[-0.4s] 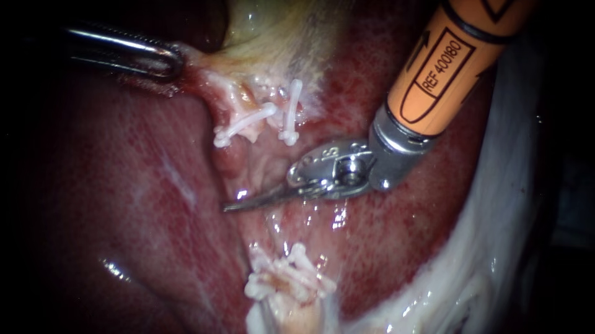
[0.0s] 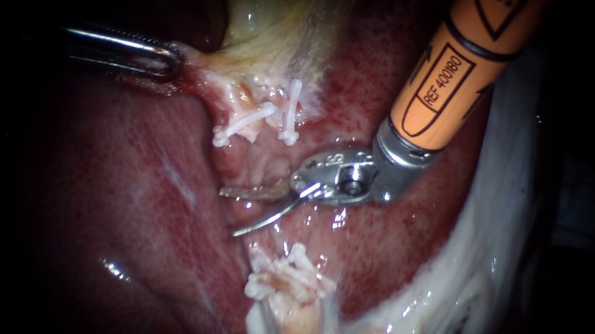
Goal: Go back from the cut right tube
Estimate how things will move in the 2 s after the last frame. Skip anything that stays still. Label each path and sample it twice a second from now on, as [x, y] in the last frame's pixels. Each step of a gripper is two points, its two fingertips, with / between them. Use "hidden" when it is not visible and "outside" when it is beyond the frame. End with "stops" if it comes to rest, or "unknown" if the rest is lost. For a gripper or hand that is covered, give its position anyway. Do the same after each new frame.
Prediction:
gallbladder with clipped stumps: [264, 63] [264, 63] [265, 64] [272, 67] [282, 71]
left gripper: [181, 58]/[178, 72] [181, 58]/[178, 72] [184, 59]/[180, 74] [200, 73]/[196, 88] [222, 95]/[217, 109]
right gripper: [219, 193]/[232, 235] [241, 194]/[253, 245] [316, 175]/[326, 230] [362, 165]/[369, 222] [363, 165]/[370, 223]

